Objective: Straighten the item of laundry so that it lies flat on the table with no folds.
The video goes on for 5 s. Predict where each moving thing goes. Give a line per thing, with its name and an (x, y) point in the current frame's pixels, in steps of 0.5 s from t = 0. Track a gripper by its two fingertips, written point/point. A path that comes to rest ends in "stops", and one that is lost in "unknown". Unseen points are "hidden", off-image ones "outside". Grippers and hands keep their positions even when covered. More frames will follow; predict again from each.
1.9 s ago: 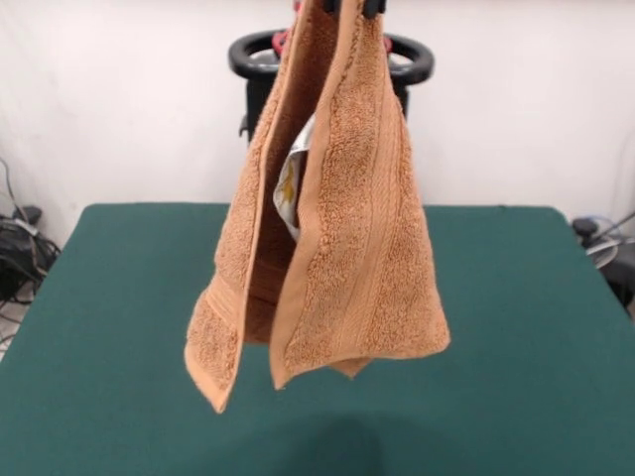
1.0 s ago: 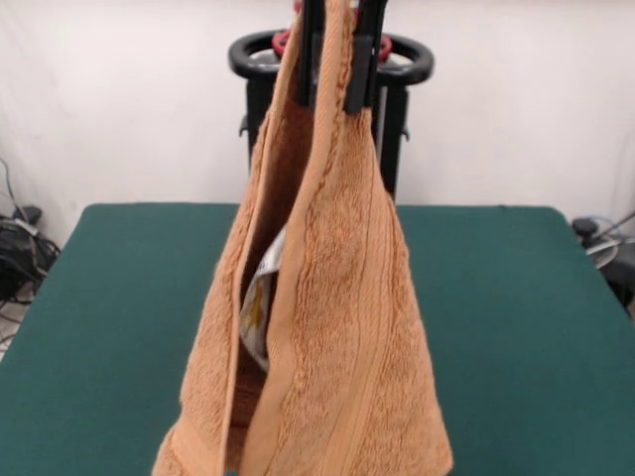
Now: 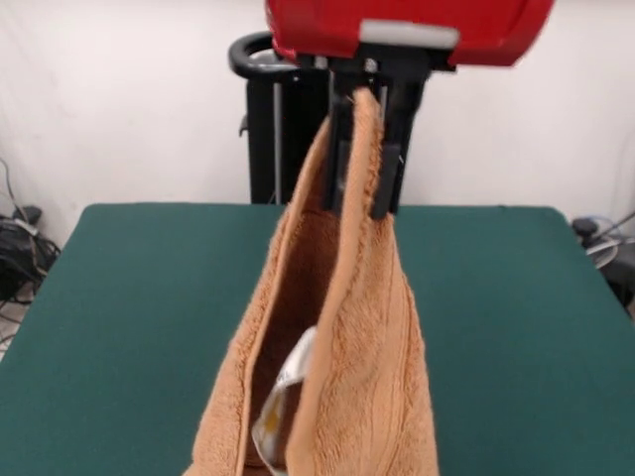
orange towel: (322, 392) (337, 436) (337, 420) (336, 409) (333, 403) (330, 400) (326, 397) (323, 393) (323, 388) (322, 387) (322, 383)
gripper: (367, 221)/(367, 221) (383, 274)/(383, 274) (385, 246)/(385, 246) (386, 238)/(386, 238) (386, 242)/(386, 242) (384, 251)/(384, 251) (383, 259)/(383, 259) (382, 256)/(382, 256) (382, 247)/(382, 247) (383, 258)/(383, 258) (385, 255)/(385, 255)

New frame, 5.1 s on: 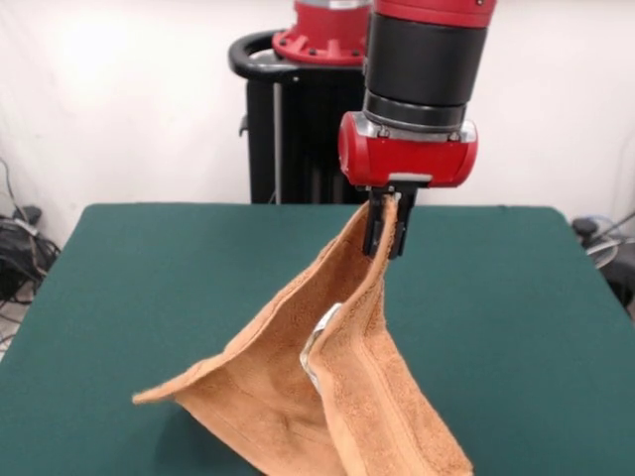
orange towel: (322, 382) (328, 368) (334, 358) (335, 350) (337, 339) (340, 327) (343, 322) (343, 319) (345, 315) (345, 313) (345, 339)
gripper: (386, 254)/(386, 254) (406, 237)/(406, 237) (409, 226)/(409, 226) (409, 218)/(409, 218) (403, 203)/(403, 203) (401, 192)/(401, 192) (401, 186)/(401, 186) (400, 183)/(400, 183) (401, 181)/(401, 181) (400, 178)/(400, 178) (413, 178)/(388, 179)

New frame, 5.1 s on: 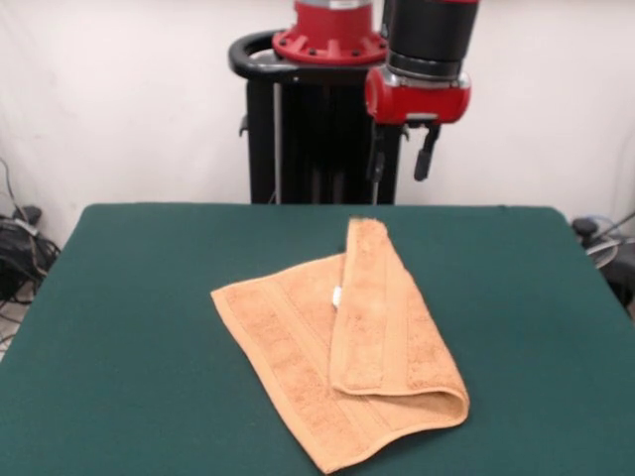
gripper: (416, 178)/(385, 180) (410, 176)/(379, 178) (395, 176)/(363, 178) (374, 183)/(339, 185) (372, 190)/(335, 194) (368, 214)/(329, 218) (362, 233)/(322, 237) (359, 245)/(319, 249) (360, 248)/(321, 252) (362, 260)/(322, 265) (372, 298)/(333, 304)

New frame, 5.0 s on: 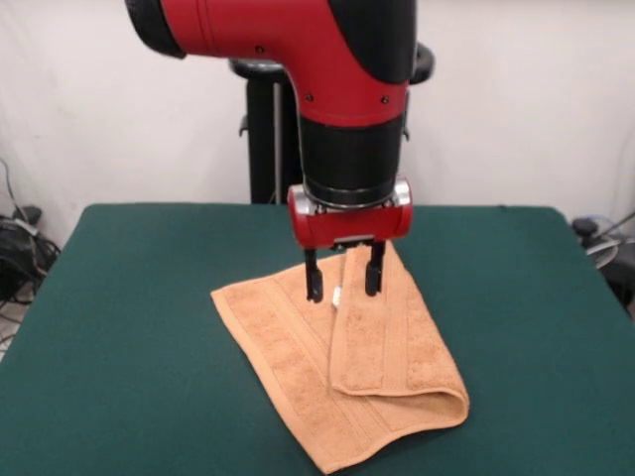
gripper: (370, 293)/(331, 299) (379, 308)/(341, 314) (379, 315)/(341, 322) (371, 344)/(335, 351) (372, 368)/(337, 376) (372, 369)/(336, 377) (368, 370)/(332, 377) (366, 376)/(329, 384) (381, 396)/(346, 404) (384, 403)/(349, 412) (383, 401)/(349, 409)

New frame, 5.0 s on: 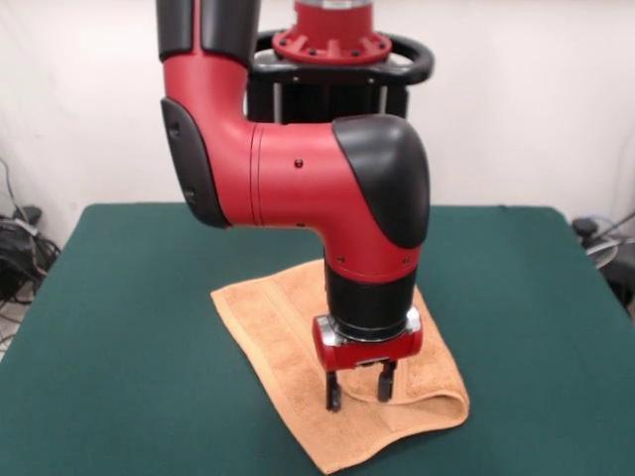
gripper: (383, 401)/(349, 409) (386, 371)/(351, 379) (381, 349)/(345, 357) (368, 346)/(331, 352) (355, 339)/(319, 346) (359, 342)/(324, 348) (361, 343)/(326, 349) (367, 345)/(333, 352) (377, 348)/(345, 355) (377, 347)/(344, 355) (369, 344)/(335, 351)

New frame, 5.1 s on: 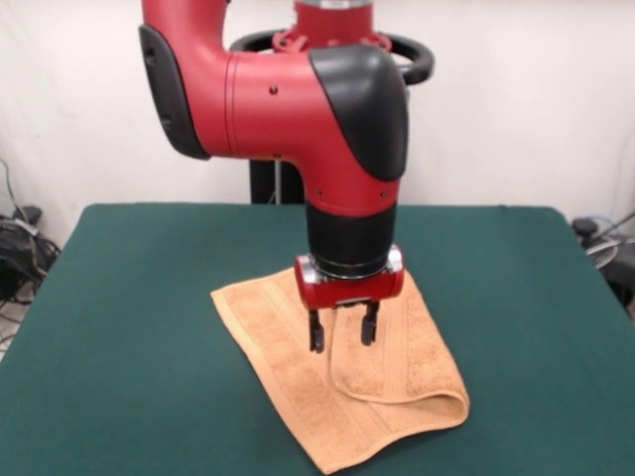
gripper: (366, 343)/(331, 350) (360, 340)/(325, 346) (360, 340)/(324, 346) (364, 351)/(329, 357) (369, 358)/(336, 365) (369, 358)/(336, 365) (370, 363)/(337, 370) (371, 369)/(339, 377) (371, 369)/(339, 377) (360, 373)/(360, 373) (360, 373)/(360, 373)

